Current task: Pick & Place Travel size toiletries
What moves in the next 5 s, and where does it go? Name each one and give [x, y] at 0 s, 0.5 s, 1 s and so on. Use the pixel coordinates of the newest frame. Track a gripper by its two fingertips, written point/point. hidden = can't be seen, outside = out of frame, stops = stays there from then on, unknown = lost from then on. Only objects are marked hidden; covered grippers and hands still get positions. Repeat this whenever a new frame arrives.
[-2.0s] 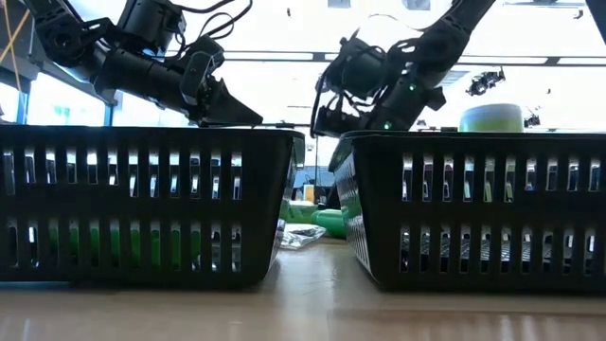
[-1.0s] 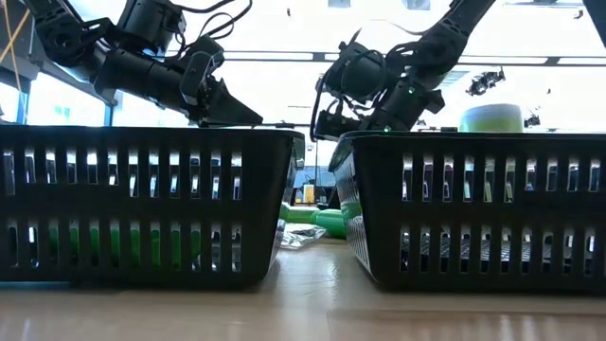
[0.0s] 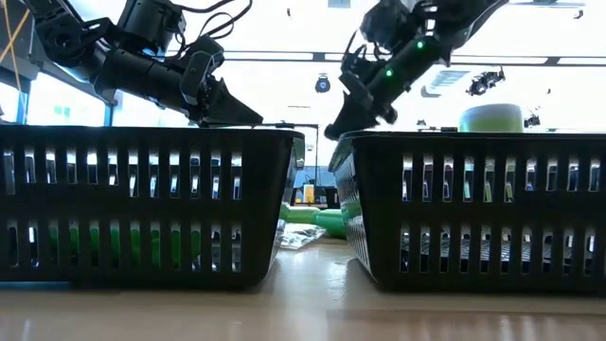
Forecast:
robot's left gripper: [262, 119]/[262, 119] [262, 119]/[262, 119] [262, 119]/[262, 119] [262, 119]/[262, 119] [260, 124]/[260, 124] [260, 124]/[260, 124] [260, 124]/[261, 123] [261, 123]/[261, 123] [252, 139]/[252, 139] [251, 135]/[251, 134] [248, 130]/[249, 129]
robot's right gripper: [332, 133]/[337, 135] [334, 161]/[340, 163] [335, 165]/[345, 166] [333, 112]/[341, 117] [351, 97]/[355, 101] [348, 117]/[348, 117] [356, 119]/[356, 120] [368, 128]/[368, 128] [362, 129]/[362, 129] [358, 120]/[358, 120] [358, 116]/[358, 116]

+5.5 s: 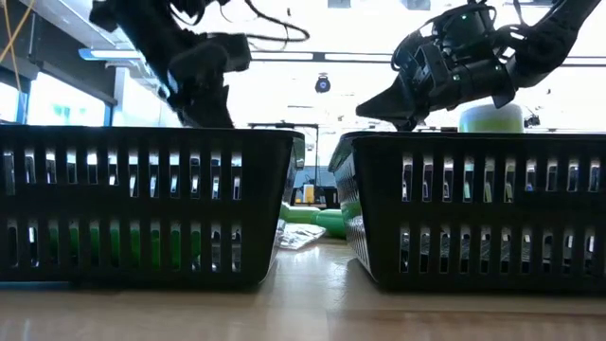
robot's left gripper: [240, 150]/[240, 150] [237, 159]/[237, 159] [242, 163]/[240, 164] [266, 152]/[261, 151] [252, 150]/[240, 149] [258, 181]/[241, 181] [251, 192]/[233, 190] [249, 192]/[230, 192] [240, 210]/[221, 214] stops
robot's right gripper: [355, 111]/[355, 111] [374, 49]/[374, 49] [379, 55]/[379, 55] [379, 59]/[379, 59] [379, 69]/[379, 69] stops

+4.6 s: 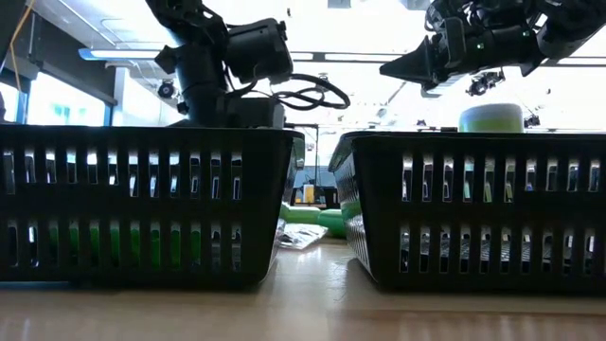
green shampoo bottle: hidden hidden hidden hidden hidden hidden hidden hidden hidden [257, 106] [249, 64]
robot's left gripper: [245, 212]/[226, 216] [242, 216]/[224, 219] [240, 223]/[223, 226] [237, 224]/[223, 227] [234, 225]/[225, 226] [234, 225]/[227, 226] [257, 208]/[251, 209] [267, 181]/[262, 180] [270, 171]/[266, 170] [296, 108]/[297, 99] [308, 48]/[312, 29]

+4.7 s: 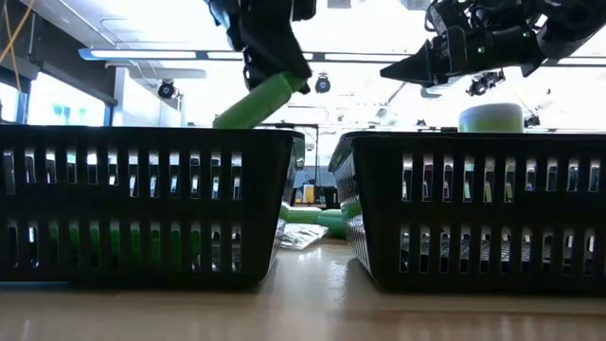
green shampoo bottle: [257, 106] [244, 36] [241, 85] [264, 132] [265, 131] [266, 131] [266, 131] [266, 131] [266, 131] [263, 136] [222, 149]
black plastic basket: [144, 206] [144, 206] [144, 206] [151, 206] [152, 206] [152, 206] [152, 206] [152, 206] [152, 206] [151, 206] [128, 204]
robot's left gripper: [306, 87]/[307, 75] [313, 25]/[319, 2] [322, 74]/[332, 51] [309, 92]/[323, 61] [319, 87]/[334, 57] [353, 55]/[368, 26] outside outside outside [320, 20]/[320, 20] [305, 48]/[305, 48]
robot's right gripper: [380, 74]/[380, 74] [382, 77]/[382, 77] [384, 80]/[384, 80] stops

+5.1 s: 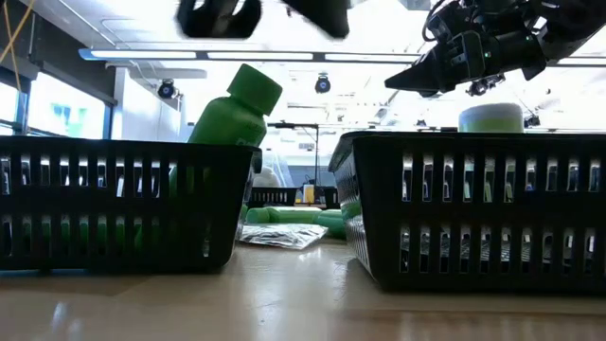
green shampoo bottle: [214, 152] [214, 152] [214, 152] [214, 152] [214, 152] [212, 152] [200, 149] [185, 147] [169, 115] [75, 71] [52, 82]
robot's left gripper: [338, 23]/[338, 23] [257, 11]/[257, 11] [235, 40]/[239, 31] [250, 48]/outside [254, 87]/[293, 33] [240, 130]/[278, 92] [233, 129]/[262, 98] [232, 122]/[247, 104] [211, 92]/[222, 75] [136, 42]/[138, 19] [112, 46]/[111, 26]

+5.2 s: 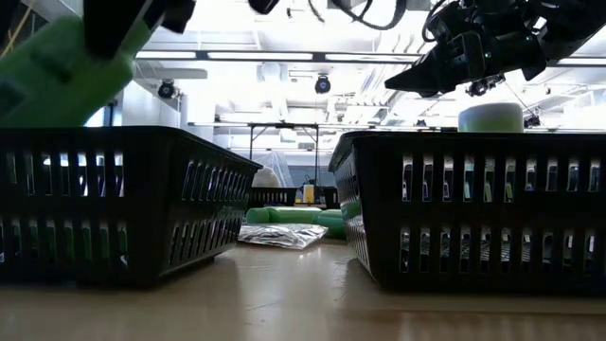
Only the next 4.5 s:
green shampoo bottle: [52, 95] [33, 134] [47, 208] [52, 237] stops
robot's left gripper: [107, 66]/[103, 49] [82, 101]/[73, 92] [108, 112]/[101, 101] [216, 136]/[221, 137] [291, 91]/[292, 92] [344, 91]/[344, 91] [323, 120]/[323, 120] [301, 128]/[301, 128] [264, 123]/[264, 123] [252, 100]/[252, 100]
robot's right gripper: [385, 85]/[385, 85] [385, 85]/[385, 85] [385, 85]/[385, 85] [385, 85]/[385, 85] [385, 85]/[385, 85] [385, 85]/[385, 85] [387, 90]/[387, 90] [386, 90]/[386, 90] [389, 105]/[389, 105] [389, 105]/[389, 105]

